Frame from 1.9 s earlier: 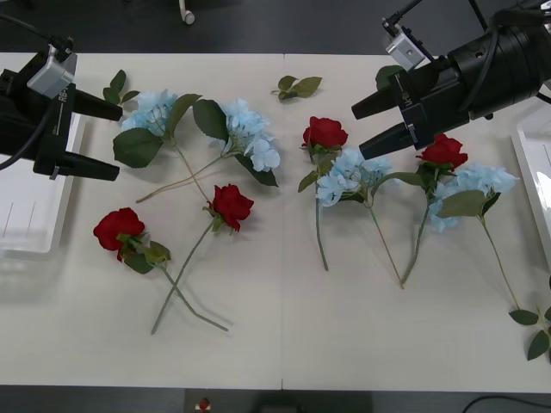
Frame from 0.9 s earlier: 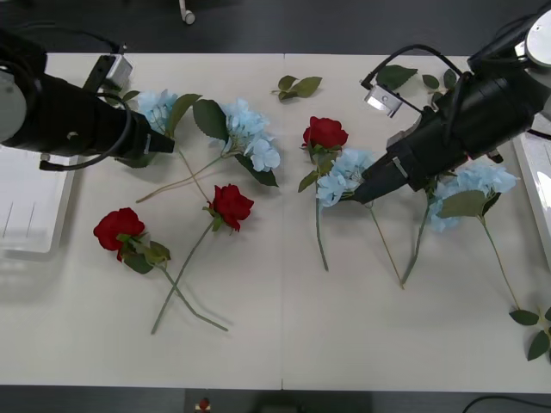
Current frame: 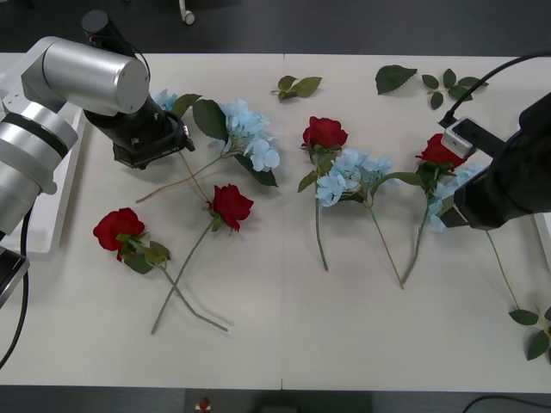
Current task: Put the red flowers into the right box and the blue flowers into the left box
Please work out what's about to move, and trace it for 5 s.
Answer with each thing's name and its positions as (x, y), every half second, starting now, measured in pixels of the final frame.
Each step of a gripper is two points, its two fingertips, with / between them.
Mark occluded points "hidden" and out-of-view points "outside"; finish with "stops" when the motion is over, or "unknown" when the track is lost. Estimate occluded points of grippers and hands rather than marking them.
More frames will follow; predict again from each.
blue hydrangea: (158, 134) (158, 134) (158, 134) (158, 134) (158, 134) (160, 134) (162, 131) (155, 87) (86, 30) (7, 12) (7, 83)
blue hydrangea: (475, 209) (475, 209) (475, 209) (474, 209) (472, 210) (467, 214) (451, 188) (428, 138) (403, 98) (362, 59) (287, 64)
red rose: (434, 181) (434, 181) (434, 181) (434, 181) (434, 181) (433, 180) (424, 177) (418, 176) stops
robot's left gripper: (191, 147)/(148, 163) (201, 144)/(160, 161) (201, 155)/(160, 171) (201, 157)/(162, 172) (197, 159)/(162, 174) (196, 165)/(165, 176) (182, 172)/(182, 172) (173, 130)/(173, 130) (77, 72)/(76, 72) outside outside
robot's right gripper: (448, 219)/(489, 187) (452, 244)/(492, 219) (456, 236)/(496, 216) (459, 248)/(498, 228) (451, 244)/(487, 225) (467, 239)/(471, 237) (449, 212)/(449, 212) (431, 156)/(431, 156) (386, 127)/(386, 127) (337, 89)/(337, 89) (255, 80)/(255, 80)

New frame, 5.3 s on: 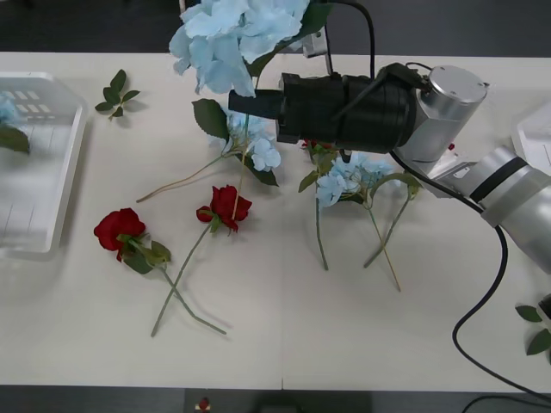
blue hydrangea: (7, 126) (12, 132) (12, 136) (12, 136) (12, 136) (12, 136) hidden hidden hidden hidden (12, 136)
blue hydrangea: (243, 67) (233, 61) (206, 56) (204, 52) (198, 45) (198, 44) (191, 41) (191, 41) (190, 41) (183, 39) (116, 39)
robot's left gripper: outside outside (7, 161)/outside outside (46, 128)/(58, 122) (151, 126)/(173, 124) (172, 131)/(195, 134) (204, 145)/(207, 146) (206, 144)/(206, 144) (189, 116)/(189, 116) (90, 86)/(90, 86)
robot's right gripper: (228, 94)/(228, 94) (224, 89)/(224, 89) (191, 84)/(191, 84) (192, 80)/(192, 80) (187, 66)/(187, 66) (188, 64)/(188, 64) (183, 62)/(183, 62) (183, 62)/(183, 62) (182, 62)/(183, 62) (173, 72)/(195, 62) (177, 103)/(197, 83)

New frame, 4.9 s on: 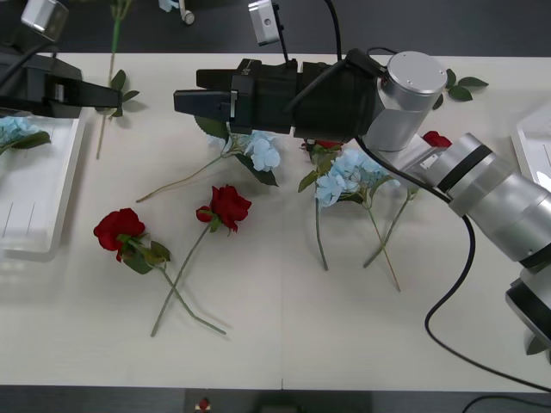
blue hydrangea: (116, 39) hidden hidden (7, 102) (20, 120) (26, 125) stops
robot's left gripper: (119, 99)/(119, 99) outside outside outside outside outside (22, 173)/outside (96, 232)/(40, 241) (142, 254)/(88, 272) (170, 243)/(124, 270) (167, 247)/(123, 274)
robot's right gripper: (174, 93)/(193, 74) (218, 138)/(250, 133) (309, 158)/(355, 165) (371, 148)/(418, 160) (391, 174)/(437, 181) (406, 178)/(451, 185) (400, 182)/(438, 188) (409, 186)/(420, 188) (411, 185)/(412, 185) (485, 135)/(485, 135) outside

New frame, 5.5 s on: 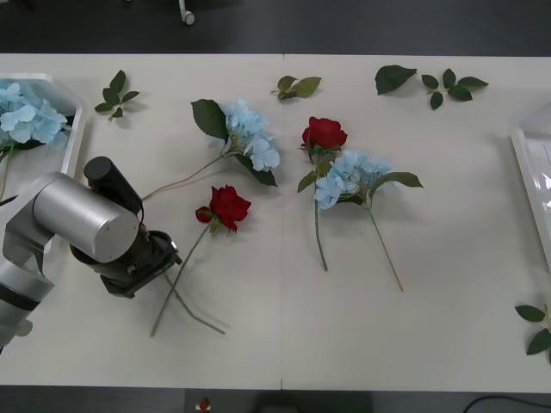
red rose with leaves: (143, 255) (145, 256) (145, 257) (126, 221) (143, 170) (193, 127) (238, 91) (263, 82) stops
robot's left gripper: (177, 261)/(135, 291) (173, 265)/(151, 280) (162, 280)/(162, 280) (125, 241)/(124, 241) (130, 209)/(130, 209) (201, 173)/(201, 173) (247, 129)/(246, 129) (268, 124)/(268, 124) stops
robot's right gripper: outside outside outside (520, 152)/outside (431, 146)/(457, 137) (420, 197)/(414, 171) (419, 219)/(396, 201) (329, 242)/(316, 220) (260, 231)/(256, 212) (213, 221)/(216, 207) (207, 209)/(208, 207)

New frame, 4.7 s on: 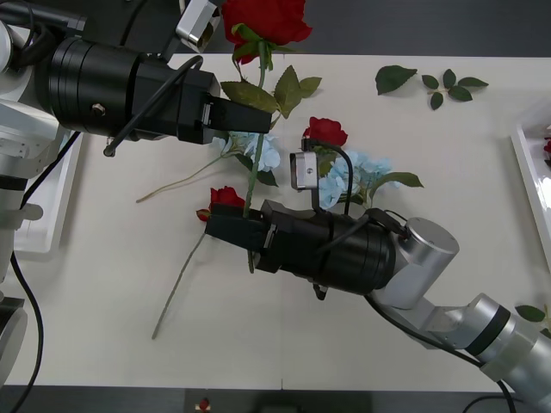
red rose with leaves: (263, 80) (266, 80) (281, 75) (318, 72) (391, 76) (488, 77) (536, 77) hidden hidden (547, 152) (548, 152)
robot's left gripper: (268, 123)/(268, 123) (268, 123)/(268, 123) (270, 121)/(267, 124) (270, 121)/(266, 124) (236, 113)/(222, 108) (188, 130)/(172, 106) (147, 150)/(118, 137) (156, 195)/(116, 189) (191, 237)/(149, 227) (205, 254)/(161, 243) (216, 253)/(176, 239)
robot's right gripper: (204, 217)/(209, 208) (207, 208)/(207, 208) (211, 202)/(211, 202) (253, 196)/(253, 196) (364, 194)/(364, 193) (510, 181)/(511, 180) outside outside outside outside outside

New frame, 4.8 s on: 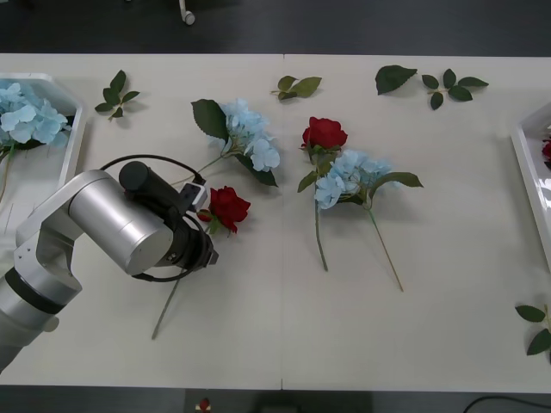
red rose: (211, 235) (211, 235) (208, 223) (218, 175) (238, 109) (245, 69) stops
robot's left gripper: (214, 257)/(172, 242) (208, 248)/(190, 242) (202, 243)/(202, 242) (177, 192)/(177, 192) (230, 139)/(229, 139) (245, 79)/(245, 79) (247, 69)/(247, 69) stops
robot's right gripper: outside (523, 182)/outside (439, 197)/(473, 175) (386, 213)/(423, 188) (367, 231)/(401, 208) (367, 227)/(401, 206) (401, 207)/(427, 187) (448, 194)/(448, 178) (433, 190)/(418, 174) (365, 194)/(344, 177) (270, 184)/(263, 176)

